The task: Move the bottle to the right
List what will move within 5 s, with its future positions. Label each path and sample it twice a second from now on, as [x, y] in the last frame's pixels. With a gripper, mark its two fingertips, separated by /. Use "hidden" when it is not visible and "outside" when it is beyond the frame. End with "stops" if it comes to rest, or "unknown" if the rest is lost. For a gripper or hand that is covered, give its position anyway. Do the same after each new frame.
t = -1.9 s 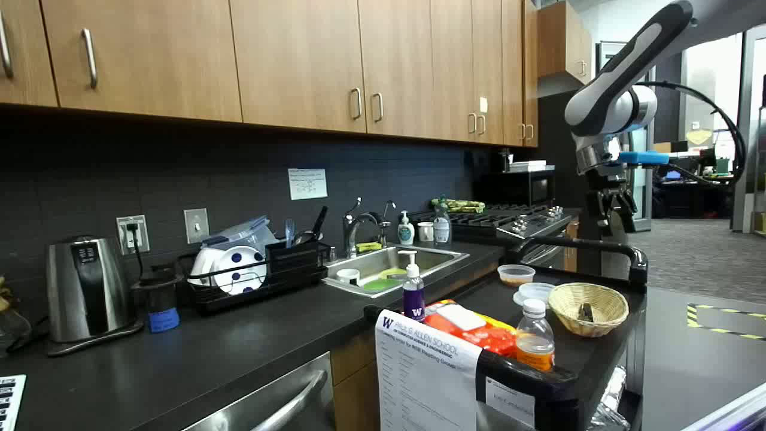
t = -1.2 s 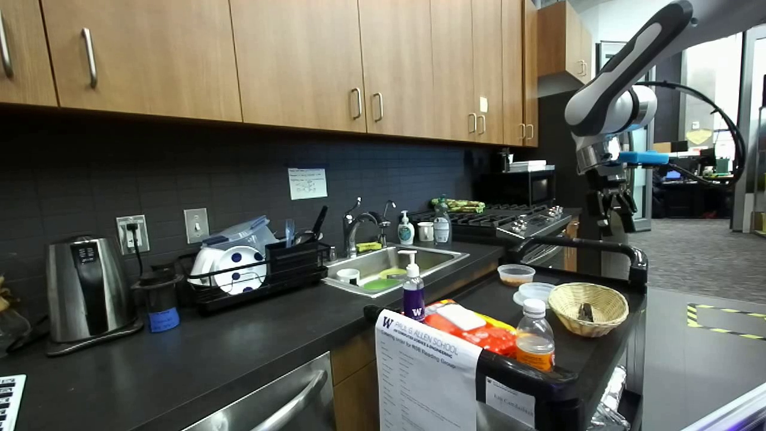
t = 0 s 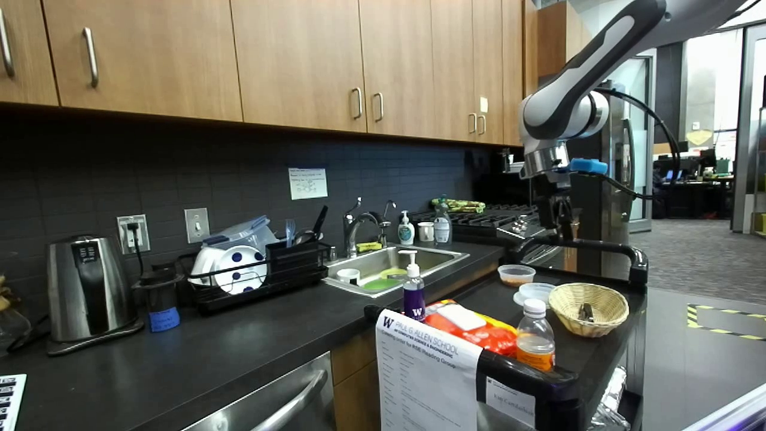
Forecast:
purple pump bottle: [413, 300] [413, 300] [413, 300] [413, 300] [413, 300] [413, 300] [413, 299] [415, 296] [416, 284] [431, 255] [460, 233]
gripper: [568, 241]/[557, 246] [521, 247]/[517, 254] [475, 246]/[478, 254] [440, 245]/[447, 250] [418, 253]/[428, 259] [411, 258]/[422, 267] [411, 267]/[417, 272] [414, 269]/[418, 272] [417, 260]/[419, 263] [433, 230]/[433, 231] [465, 210]/[462, 210]

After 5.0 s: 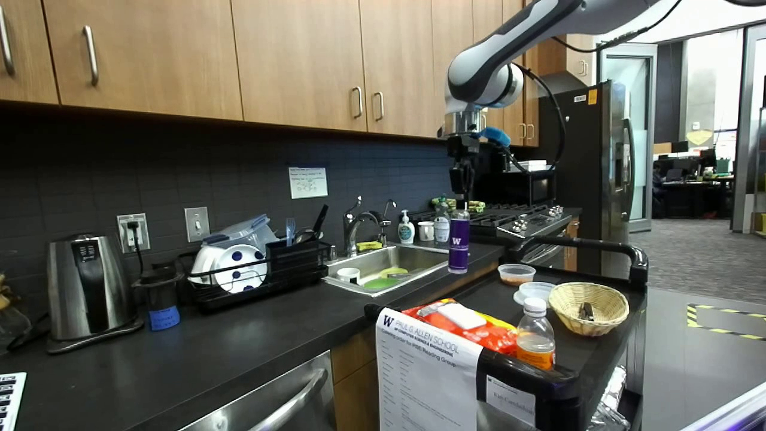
purple pump bottle: [460, 233] [502, 234] [539, 229] [563, 228] [574, 231] [584, 235] [596, 240] [608, 242] [614, 248] [615, 251] [620, 254]
gripper: [465, 210]/[462, 210] [506, 211]/[501, 212] [544, 205]/[538, 206] [568, 203]/[562, 204] [587, 206]/[580, 207] [592, 214]/[584, 215] [603, 220]/[595, 221] [616, 221]/[607, 221] [621, 228]/[611, 229] [621, 230]/[612, 231] [628, 234]/[618, 234]

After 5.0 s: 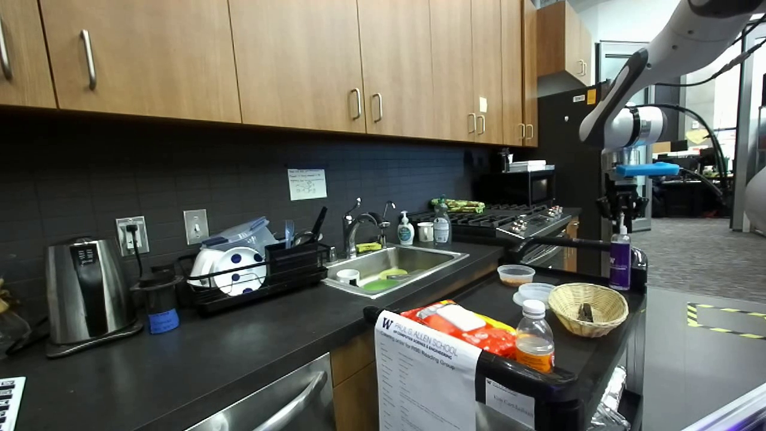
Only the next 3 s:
gripper: [628, 234]/[618, 234] [628, 238]/[618, 238] [629, 240]/[619, 240] [632, 240]/[616, 240] [635, 237]/[612, 237] [638, 221]/[608, 222] [614, 202]/[587, 204]

